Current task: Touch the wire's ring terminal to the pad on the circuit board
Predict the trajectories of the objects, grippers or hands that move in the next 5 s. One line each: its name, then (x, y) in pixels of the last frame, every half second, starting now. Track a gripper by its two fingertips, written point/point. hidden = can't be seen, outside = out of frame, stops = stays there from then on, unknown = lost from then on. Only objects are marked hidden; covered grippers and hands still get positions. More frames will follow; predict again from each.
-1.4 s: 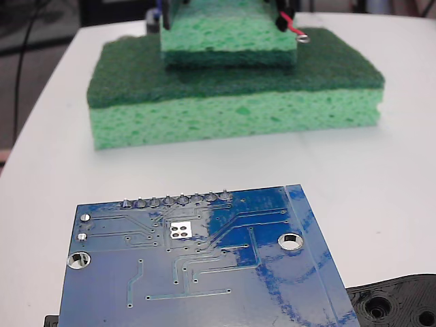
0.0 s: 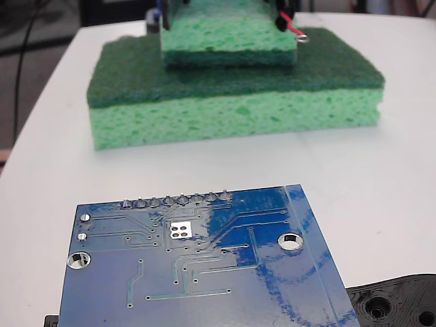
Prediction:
red wire with ring terminal: (294, 29) hidden hidden hidden (198, 10) (193, 61) (187, 126) (182, 178) (183, 179) (182, 171) (180, 131)
black robot gripper: (167, 29)/(281, 30) outside outside outside (29, 32)/(207, 8) (28, 72)/(203, 49) (28, 123)/(197, 99) (28, 164)/(193, 140) (30, 166)/(193, 141) (30, 160)/(192, 135) (22, 131)/(191, 104)

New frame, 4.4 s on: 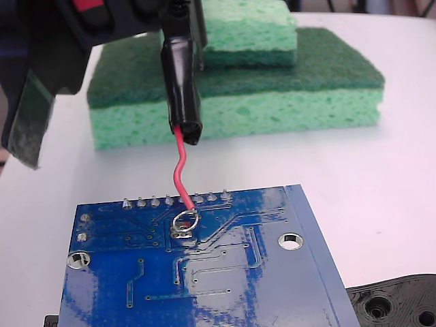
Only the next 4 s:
red wire with ring terminal: (183, 181) (180, 131) hidden hidden hidden hidden hidden (344, 23) (325, 25)
black robot gripper: (31, 168)/(192, 142) (22, 131)/(191, 104) outside outside outside outside outside (210, 28)/(320, 26) (192, 28)/(305, 28)

